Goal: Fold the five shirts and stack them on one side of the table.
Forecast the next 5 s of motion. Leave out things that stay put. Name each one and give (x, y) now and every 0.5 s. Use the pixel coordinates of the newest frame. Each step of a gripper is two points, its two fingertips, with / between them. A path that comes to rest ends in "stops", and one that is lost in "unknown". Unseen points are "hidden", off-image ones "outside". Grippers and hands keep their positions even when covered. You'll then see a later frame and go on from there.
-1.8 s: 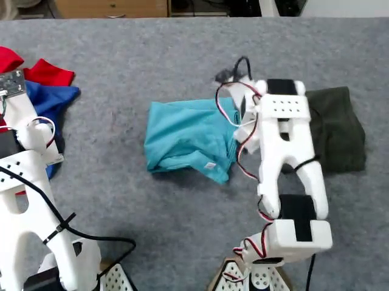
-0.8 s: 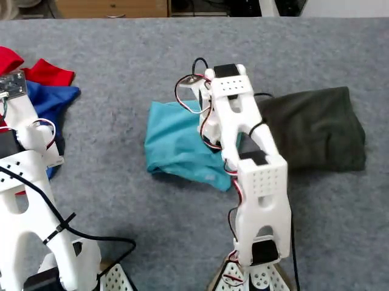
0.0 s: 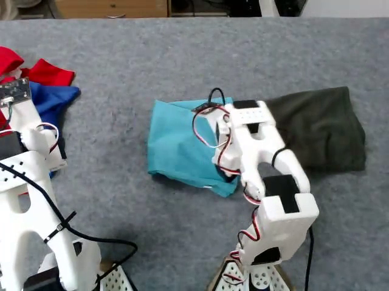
turquoise shirt: (196, 143) (196, 143) (196, 143) (196, 143) (196, 143) (196, 143) (197, 140) (198, 137) (195, 132) stops
left gripper: (46, 161)/(38, 161) (46, 161)/(38, 161) (47, 162)/(39, 162) (47, 162)/(39, 162) (47, 162)/(39, 162) (47, 163)/(39, 163) (48, 163)/(39, 163) (48, 164)/(40, 164) (48, 164)/(40, 164) (49, 165)/(40, 165) (91, 133)/(72, 137)
right gripper: (229, 179)/(235, 176) (250, 110)/(263, 102) (245, 121)/(259, 113) (246, 121)/(260, 109) (244, 123)/(259, 110) (241, 127)/(255, 114) (241, 119)/(252, 109) (242, 110)/(249, 103) (236, 101)/(243, 95) (233, 98)/(239, 92) (238, 107)/(249, 97)

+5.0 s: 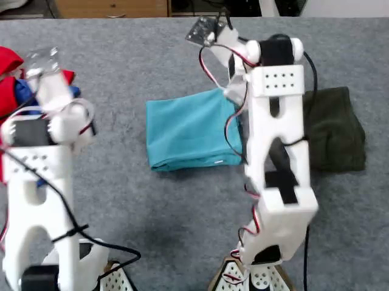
left gripper: (91, 133)/(72, 137) (145, 104)/(129, 105) (154, 118)/(147, 116) (153, 112)/(145, 111) (156, 110)/(149, 108) (159, 120)/(149, 120) (167, 147)/(153, 148) (160, 151)/(149, 151) (156, 138)/(143, 138) (152, 128)/(143, 128) (151, 127)/(143, 127)
right gripper: (238, 107)/(249, 97) (237, 143)/(248, 133) (241, 153)/(248, 147) (241, 155)/(248, 149) (244, 145)/(254, 137) (241, 124)/(253, 116) (235, 103)/(244, 97) (241, 95)/(253, 89) (252, 81)/(267, 73) (245, 117)/(258, 109) (237, 160)/(247, 154)

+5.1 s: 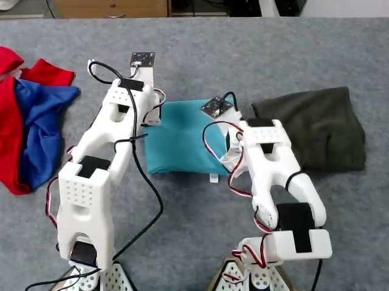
left gripper: (151, 127)/(143, 127) (148, 128)/(139, 128) (145, 130)/(135, 130) (141, 140)/(131, 140) (136, 149)/(127, 149) (132, 156)/(124, 156) (132, 156)/(124, 156) (132, 156)/(124, 156) (132, 156)/(124, 156) (125, 136)/(117, 136) (133, 143)/(125, 143)
right gripper: (236, 169)/(244, 162) (254, 169)/(265, 160) (265, 169)/(279, 159) (248, 169)/(264, 162) (230, 169)/(249, 165) (217, 169)/(236, 167) (223, 155)/(234, 153) (235, 132)/(242, 130) (230, 131)/(237, 129) (222, 147)/(231, 144) (224, 149)/(235, 147)

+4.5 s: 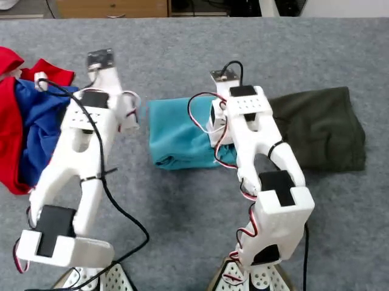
turquoise shirt: (194, 133) (194, 133) (195, 134) (196, 134) (194, 133) (193, 133) (193, 133) (189, 131) (216, 122) (258, 117) (299, 118)
left gripper: (125, 136)/(117, 136) (133, 143)/(125, 143) (141, 151)/(133, 150) (150, 159)/(142, 158) (150, 159)/(142, 158) (150, 159)/(142, 158) (150, 159)/(142, 158) (140, 158)/(132, 158) stops
right gripper: (222, 147)/(231, 144) (224, 149)/(235, 147) (226, 152)/(239, 150) (227, 154)/(243, 153) (221, 154)/(241, 153) (219, 154)/(235, 153) (221, 153)/(229, 152) (219, 138)/(226, 136) (245, 121)/(253, 120) (289, 112)/(296, 113) (333, 115)/(340, 118)

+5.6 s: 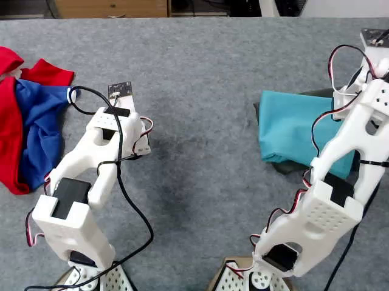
red shirt: (19, 110) (19, 110) (19, 110) (19, 110) (19, 110) (18, 104) (58, 142) (100, 179) (115, 194) (120, 193) (145, 185)
blue shirt: (41, 127) (41, 127) (41, 127) (41, 127) (41, 127) (39, 127) (54, 141) (72, 159) stops
left gripper: (139, 156)/(131, 156) (115, 153)/(107, 153) outside outside outside outside outside (141, 148)/(134, 144) (138, 150)/(116, 163) (19, 124)/(5, 137) (44, 116)/(23, 130)
right gripper: (336, 119)/(356, 126) (334, 124)/(355, 131) (272, 139)/(293, 141) (261, 146)/(282, 145) (259, 144)/(280, 144) (259, 144)/(280, 143) (258, 145)/(278, 144) (257, 145)/(277, 143) (232, 151)/(252, 147) (159, 175)/(175, 164) (196, 160)/(207, 153)

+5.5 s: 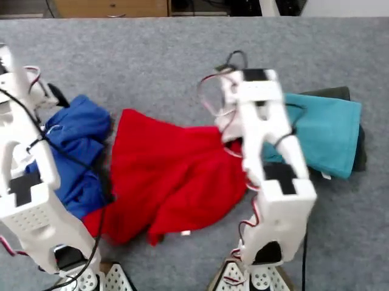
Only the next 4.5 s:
red shirt: (170, 178) (171, 178) (172, 178) (172, 178) (172, 178) (172, 178) (170, 176) (93, 154) (45, 125) (115, 138)
blue shirt: (74, 156) (69, 161) (43, 110) (14, 103) (9, 119) (8, 130) (7, 132) (7, 136) stops
left gripper: (68, 107)/(41, 124) (73, 122)/(58, 129) (35, 111)/(26, 116) outside outside outside outside outside outside outside
right gripper: (232, 145)/(239, 142) (225, 146)/(233, 143) (213, 150)/(224, 145) (207, 152)/(220, 145) (176, 145)/(191, 136) (141, 191)/(150, 184) (118, 187)/(125, 181) (54, 143)/(60, 136) (41, 108)/(49, 99) (140, 96)/(148, 91)

